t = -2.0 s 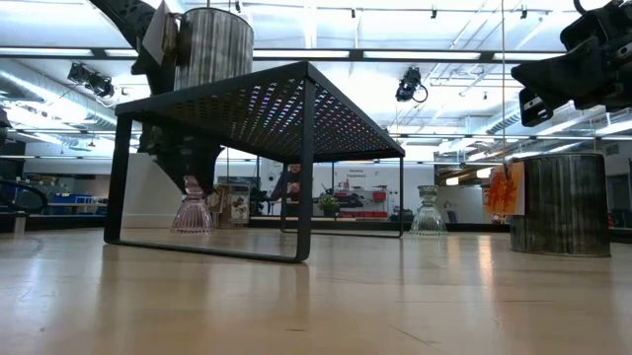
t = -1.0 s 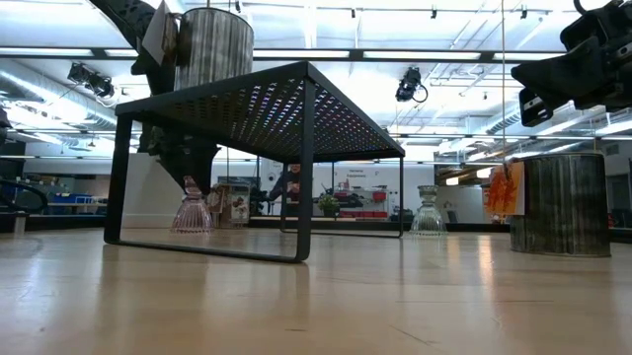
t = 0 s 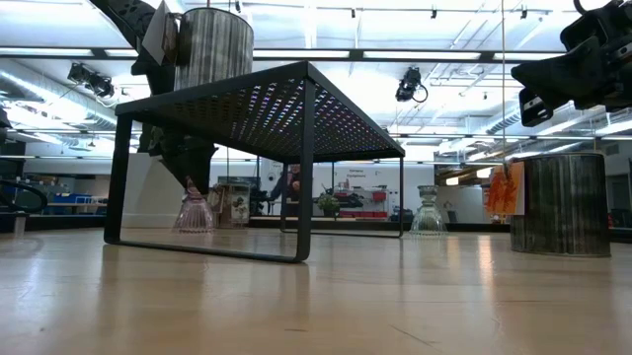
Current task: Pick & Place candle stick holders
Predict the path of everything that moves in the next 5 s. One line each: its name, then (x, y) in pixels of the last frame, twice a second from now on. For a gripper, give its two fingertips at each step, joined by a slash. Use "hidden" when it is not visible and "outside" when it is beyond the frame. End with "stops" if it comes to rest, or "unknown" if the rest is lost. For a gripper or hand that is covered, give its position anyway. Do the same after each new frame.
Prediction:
pink ribbed glass candlestick holder: (194, 205) (194, 205) (195, 205) (195, 205) (196, 205) (196, 205) (198, 199) (203, 183) (208, 167) (211, 158) hidden
robot's left gripper: (191, 189)/(201, 190) (191, 189)/(201, 190) (191, 189)/(201, 190) (192, 190)/(201, 190) (192, 190)/(201, 190) (192, 190)/(201, 190) (192, 190)/(201, 190) (200, 176)/(208, 176) (202, 160)/(210, 160) (218, 128)/(226, 127) (232, 107)/(239, 105)

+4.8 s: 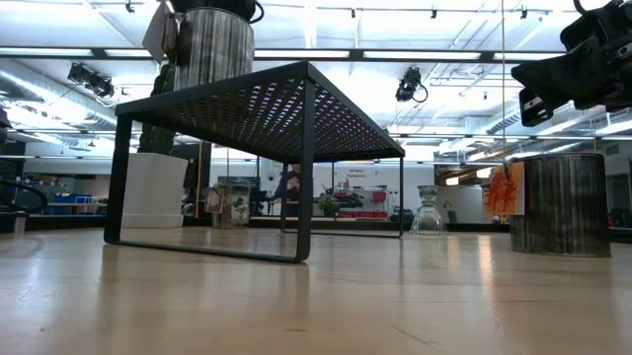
robot's left gripper: (228, 112)/(235, 110) (235, 106)/(242, 103) (240, 98)/(247, 94) (268, 82)/(274, 77) (281, 98)/(285, 92) (289, 112)/(292, 106) (292, 116)/(295, 110) stops

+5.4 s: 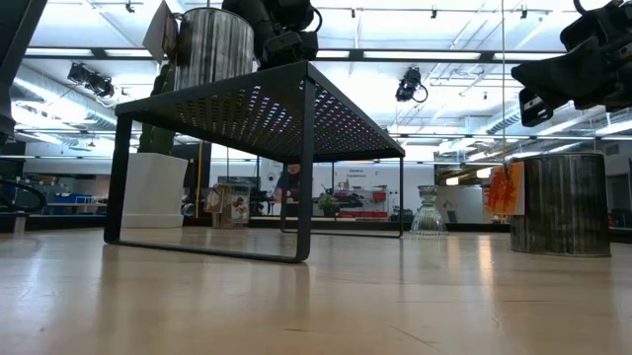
robot's left gripper: (296, 115)/(298, 110) (296, 116)/(299, 110) (298, 115)/(301, 109) (298, 115)/(301, 109) (296, 117)/(301, 108) (295, 118)/(300, 107) (292, 119)/(296, 109) (287, 110)/(292, 100) (287, 100)/(293, 87) (278, 104)/(283, 93) (251, 113)/(258, 110)

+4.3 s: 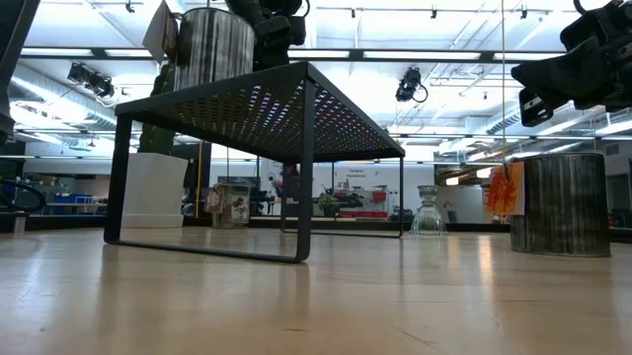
robot's left gripper: (283, 101)/(289, 90) (265, 109)/(272, 102) (239, 129)/(248, 128) (232, 137)/(244, 140) (236, 137)/(247, 139) (230, 152)/(255, 154) (228, 159)/(254, 162) (223, 170)/(249, 176) (220, 174)/(246, 176) (221, 176)/(247, 177) (221, 181)/(246, 182)

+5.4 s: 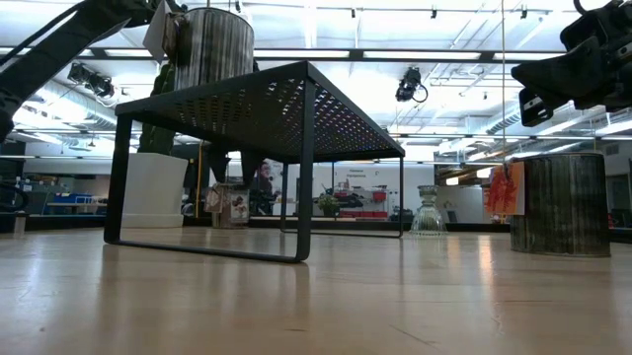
metal tin candle holder with tag: (231, 205) (231, 205) (231, 205) (231, 205) (231, 205) (231, 205) (231, 205) (233, 200) (232, 186) (237, 166) (233, 146)
robot's left gripper: (217, 183)/(242, 184) (217, 190)/(241, 191) (217, 190)/(242, 191) (217, 190)/(242, 191) (218, 190)/(241, 191) (218, 190)/(241, 191) (219, 190)/(242, 190) (220, 184)/(243, 183) (220, 171)/(242, 169) (222, 154)/(243, 150) (219, 135)/(240, 129)

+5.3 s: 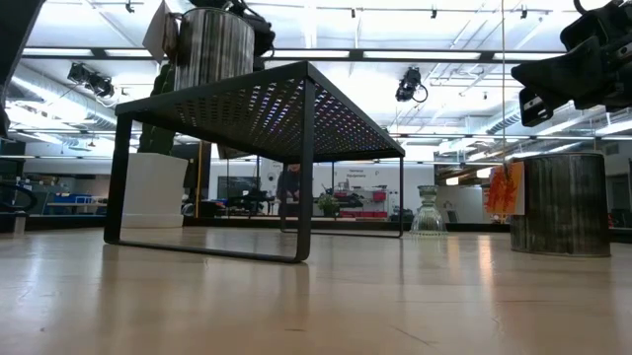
metal tin candle holder with tag: (233, 133) hidden hidden hidden hidden hidden (244, 59) (247, 56) (252, 56) (255, 60) (257, 65)
robot's left gripper: (222, 122)/(241, 115) (222, 97)/(240, 87) (215, 77)/(232, 64) (216, 69)/(222, 55) (220, 55)/(221, 36) (227, 44)/(216, 24) (236, 43)/(219, 22) (250, 60)/(232, 41) (256, 58)/(234, 41) (263, 70)/(237, 53) (266, 74)/(239, 58)

